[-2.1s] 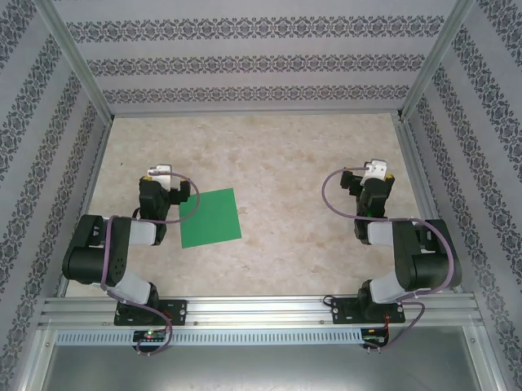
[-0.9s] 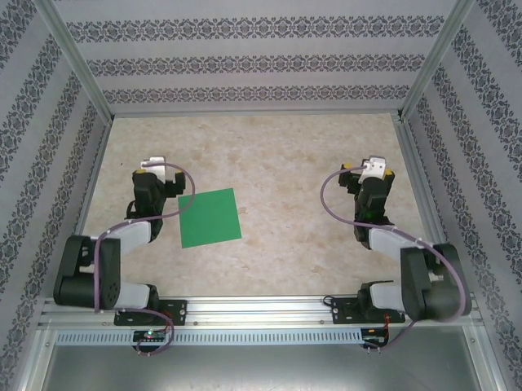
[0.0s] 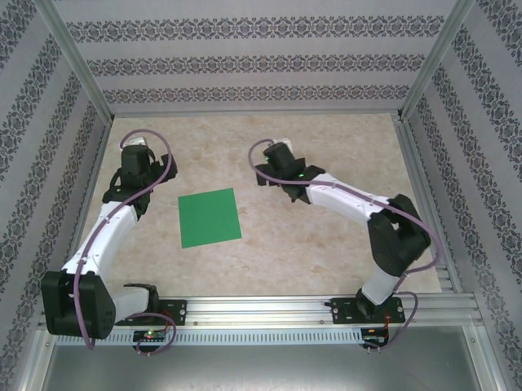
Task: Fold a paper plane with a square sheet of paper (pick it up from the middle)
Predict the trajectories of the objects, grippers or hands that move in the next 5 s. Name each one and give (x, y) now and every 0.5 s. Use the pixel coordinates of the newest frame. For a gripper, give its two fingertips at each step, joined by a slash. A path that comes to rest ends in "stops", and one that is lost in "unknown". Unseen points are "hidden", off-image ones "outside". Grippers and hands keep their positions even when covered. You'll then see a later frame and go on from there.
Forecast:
green paper sheet: (210, 218) (210, 218) (212, 218) (255, 200) stops
robot's left gripper: (137, 170)/(166, 161) (136, 181)/(164, 169) (136, 182)/(163, 169) (138, 184)/(165, 172) (140, 186)/(167, 173) (142, 187)/(168, 175) (144, 186)/(170, 174) stops
robot's right gripper: (263, 171)/(291, 166) (215, 206)/(238, 190) (230, 211)/(250, 194) (278, 181)/(300, 169) (256, 192)/(278, 178) (251, 205)/(271, 189) (252, 204)/(270, 191) (255, 202)/(270, 191) (252, 202)/(273, 188) (249, 204)/(269, 191) (251, 204)/(269, 191)

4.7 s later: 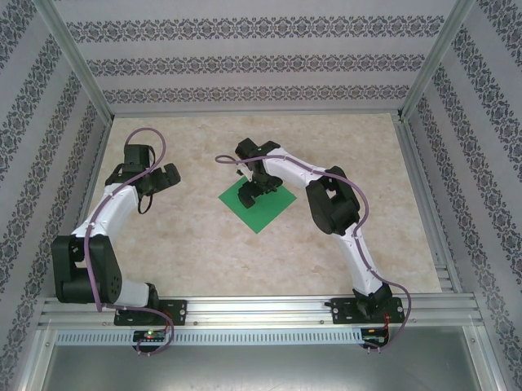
green paper sheet: (258, 199) (257, 196) (258, 198) (259, 199) (250, 196) (244, 195) (247, 197) (254, 199) stops
robot's left gripper: (146, 188)/(172, 176) (147, 189)/(173, 177) (147, 189)/(173, 177) (149, 190)/(175, 178) (160, 191)/(182, 178) (189, 199)/(205, 188) (213, 203)/(227, 195) (231, 203)/(241, 197) (237, 198)/(244, 194) (245, 196)/(249, 194) (246, 198)/(247, 198)
robot's right gripper: (250, 204)/(269, 191) (252, 203)/(269, 192) (252, 206)/(274, 194) (258, 211)/(277, 199) (261, 208)/(270, 204) (237, 201)/(243, 201) (247, 203)/(262, 206) (257, 207)/(272, 208) (263, 210)/(276, 210) (261, 208)/(276, 210) (253, 197)/(270, 197)

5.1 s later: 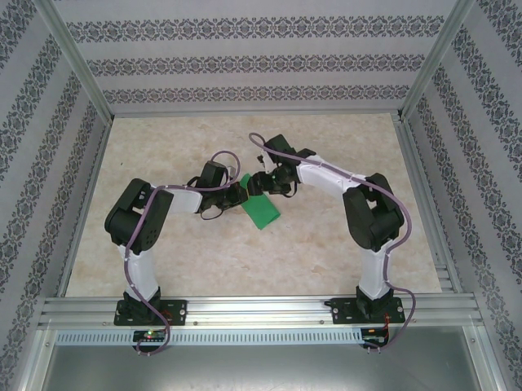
robot's left gripper: (246, 199)/(247, 198) (246, 199)/(247, 198) (243, 192)/(248, 190) (231, 186)/(237, 183) (233, 191)/(238, 188) (240, 194)/(243, 193) (241, 191)/(244, 190) (243, 191)/(245, 190) (244, 191)/(246, 190) (245, 194)/(248, 193) (247, 195)/(249, 194)

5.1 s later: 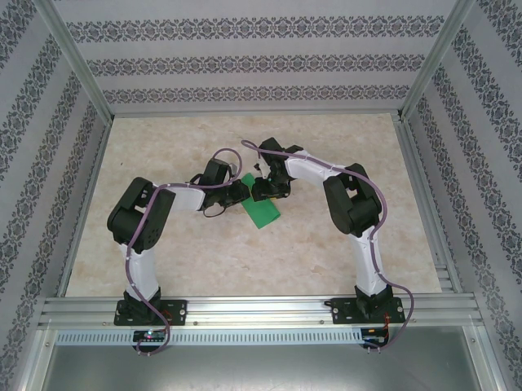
robot's right gripper: (258, 200)/(268, 200) (257, 199)/(269, 198) (262, 176)/(266, 177) (255, 189)/(255, 189) (254, 192)/(254, 192) (262, 192)/(262, 192) (267, 186)/(267, 186) (253, 186)/(254, 187) (259, 184)/(259, 184) (252, 173)/(252, 173) (253, 174)/(253, 174)

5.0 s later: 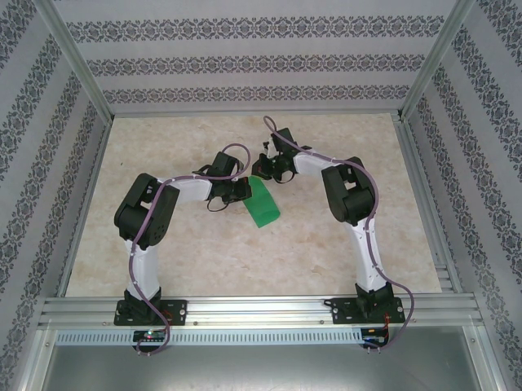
robot's left gripper: (249, 197)/(249, 197) (249, 197)/(249, 197) (249, 197)/(249, 197) (249, 197)/(249, 197) (249, 197)/(249, 197) (251, 198)/(251, 198) (253, 198)/(253, 198) (253, 198)/(254, 198) (253, 196)/(254, 195) (231, 174)/(239, 172) (224, 199)/(235, 196)
robot's right gripper: (253, 174)/(253, 174) (261, 170)/(261, 170) (256, 192)/(256, 193) (263, 202)/(263, 202) (268, 204)/(268, 204) (276, 211)/(276, 211) (280, 215)/(281, 215) (283, 218)/(283, 218) (273, 229)/(273, 229) (259, 211)/(261, 212) (267, 216)/(268, 216)

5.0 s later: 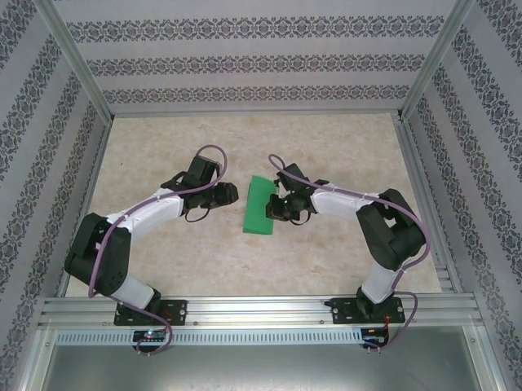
robot's left gripper: (224, 199)/(235, 196) (222, 203)/(232, 199) (244, 211)/(245, 210) (259, 218)/(260, 217) stops
robot's right gripper: (267, 216)/(268, 217) (251, 224)/(253, 225) (264, 201)/(265, 201) (264, 203)/(264, 203) (258, 204)/(258, 204) (258, 207)/(258, 207) (259, 206)/(260, 206) (264, 198)/(264, 198) (270, 187)/(271, 187) (276, 179)/(277, 179) (265, 185)/(265, 186)

